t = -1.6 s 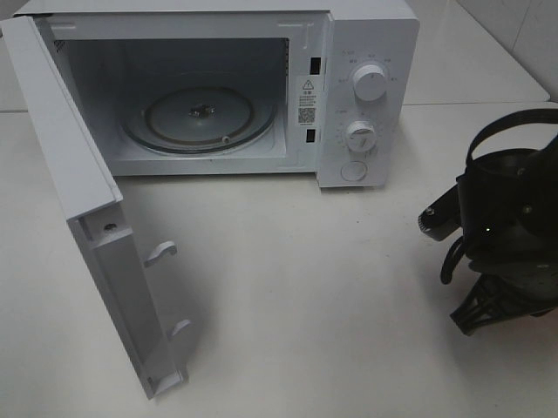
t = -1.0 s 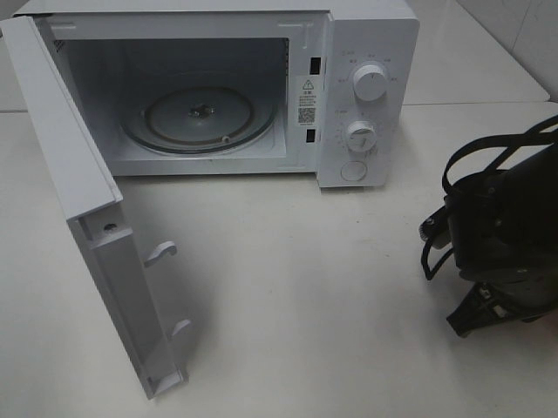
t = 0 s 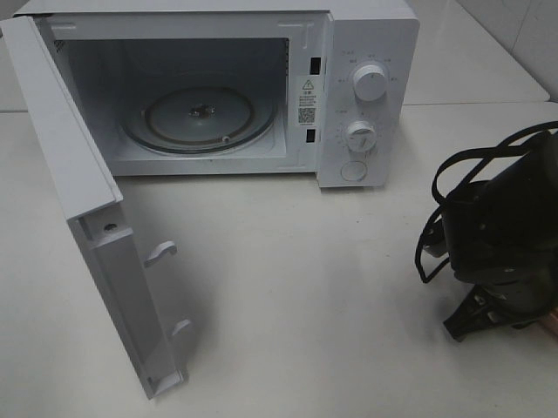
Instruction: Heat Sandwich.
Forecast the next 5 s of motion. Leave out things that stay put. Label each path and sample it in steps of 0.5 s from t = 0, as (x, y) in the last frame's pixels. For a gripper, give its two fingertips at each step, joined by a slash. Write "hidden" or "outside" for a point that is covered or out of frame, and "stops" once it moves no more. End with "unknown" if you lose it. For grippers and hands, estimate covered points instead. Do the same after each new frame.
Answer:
right gripper: (510, 292)/(524, 280) (502, 306)/(530, 280) (494, 307)/(534, 290) (497, 295)/(542, 308) outside outside outside outside outside outside outside

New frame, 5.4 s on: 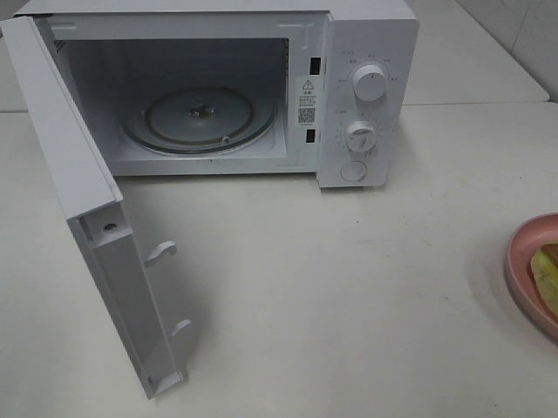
white microwave door: (92, 202) (92, 202) (92, 202) (92, 202) (92, 202) (115, 188) (142, 163) (170, 130) (179, 109) (176, 104) (176, 103)
left gripper: outside outside outside outside outside (66, 124)/(72, 181) (105, 112)/(119, 164) (171, 92)/(198, 137) (221, 74)/(255, 110) (257, 72)/(291, 104) (232, 77)/(268, 102)

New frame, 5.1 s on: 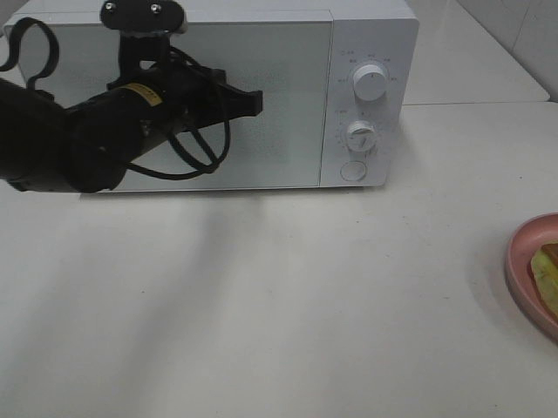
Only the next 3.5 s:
left gripper: (224, 78)/(261, 102) (155, 135)/(194, 163) (76, 180)/(114, 221) outside outside outside outside outside

